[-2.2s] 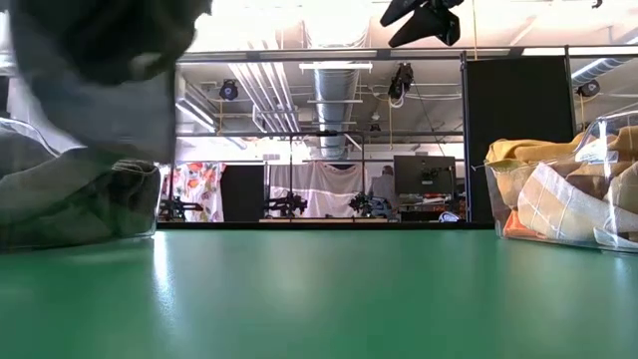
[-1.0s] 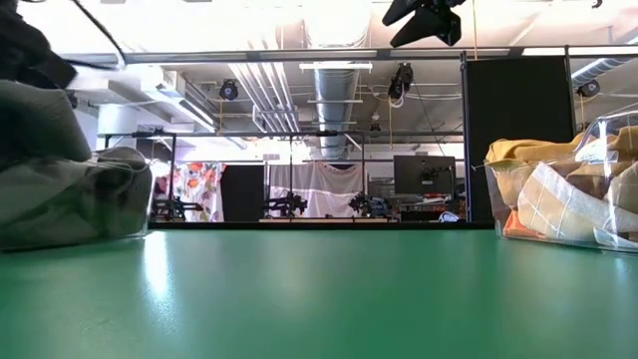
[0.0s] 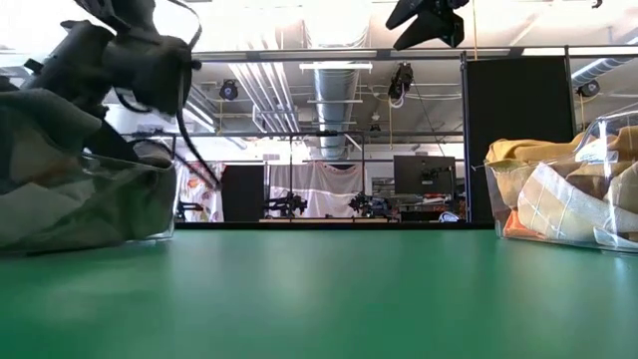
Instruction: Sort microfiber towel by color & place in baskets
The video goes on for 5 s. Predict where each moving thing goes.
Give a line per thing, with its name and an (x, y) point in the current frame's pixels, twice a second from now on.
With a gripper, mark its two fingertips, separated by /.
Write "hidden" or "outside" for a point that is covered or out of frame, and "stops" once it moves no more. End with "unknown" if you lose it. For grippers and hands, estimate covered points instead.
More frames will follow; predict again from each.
grey waffle-weave towel: (42, 135) (53, 121) (59, 115) (60, 115) (52, 122) (30, 118) (47, 124) stops
grey checked towel: hidden hidden hidden hidden hidden hidden hidden hidden (566, 65) (271, 62) (218, 86)
clear basket of grey towels: (81, 199) (81, 199) (81, 199) (82, 199) (76, 198) (64, 198) (72, 199) stops
robot's left gripper: outside outside (30, 86)/(11, 60) (25, 57)/(24, 55) outside outside (38, 103)/(23, 64) outside (121, 14)/outside outside outside
robot's right gripper: (392, 29)/(398, 46) (399, 29)/(403, 47) (400, 31)/(405, 48) (412, 40)/(417, 57) (457, 12)/(458, 44) outside outside outside outside outside outside

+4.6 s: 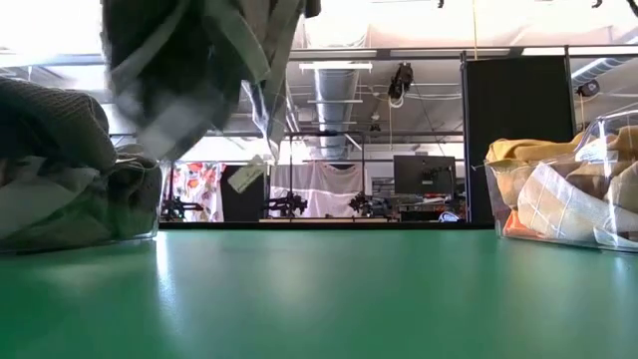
grey waffle-weave towel: (50, 126) (50, 126) (50, 126) (50, 126) (50, 126) (50, 126) (50, 126) (49, 126) (47, 120) (58, 122) (78, 132)
grey checked towel: (197, 62) (223, 92) (201, 76) (168, 40) (143, 35) (134, 38) (125, 41) (96, 67) (81, 103) (80, 126) (84, 146)
robot's left gripper: outside outside (227, 9)/outside outside outside outside outside (144, 36)/(145, 35) (26, 113)/(27, 112) (33, 175)/(34, 175) (60, 225)/(66, 224)

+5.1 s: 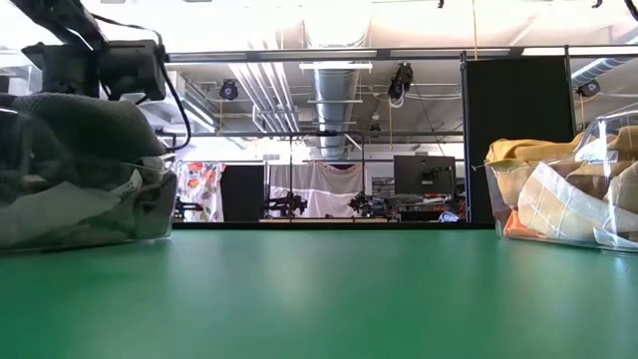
grey waffle-weave towel: (82, 134) (88, 142) (88, 142) (102, 148) (110, 148) (118, 148) (125, 148) stops
grey checked towel: (85, 150) (92, 135) (92, 135) (88, 152) stops
clear basket of grey towels: (81, 196) (88, 193) (88, 193) (89, 193) (91, 193) stops
robot's left gripper: (60, 227)/(72, 225) (82, 131)/(100, 124) (114, 95)/(76, 83) (110, 188)/(79, 190) (119, 208)/(97, 204) (132, 176)/(114, 172) (138, 105)/(126, 89) outside outside outside outside
robot's right gripper: outside outside outside/(357, 10) outside/(361, 19) (343, 11)/(357, 47) (350, 22)/(356, 49) outside/(342, 15) (416, 1)/(415, 3) (461, 34)/(460, 35) (493, 29)/(492, 30) (496, 63)/(496, 64)

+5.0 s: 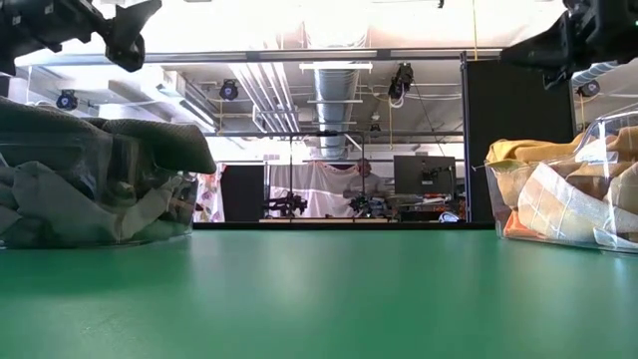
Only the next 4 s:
robot's left gripper: outside (168, 34)/(143, 6) (131, 28)/outside (157, 83)/(127, 62) (159, 93)/(130, 72) (160, 98)/(131, 78) stops
robot's right gripper: (496, 63)/(496, 64) (492, 62)/(491, 63) (500, 90)/(498, 91) (503, 112)/(501, 113) stops

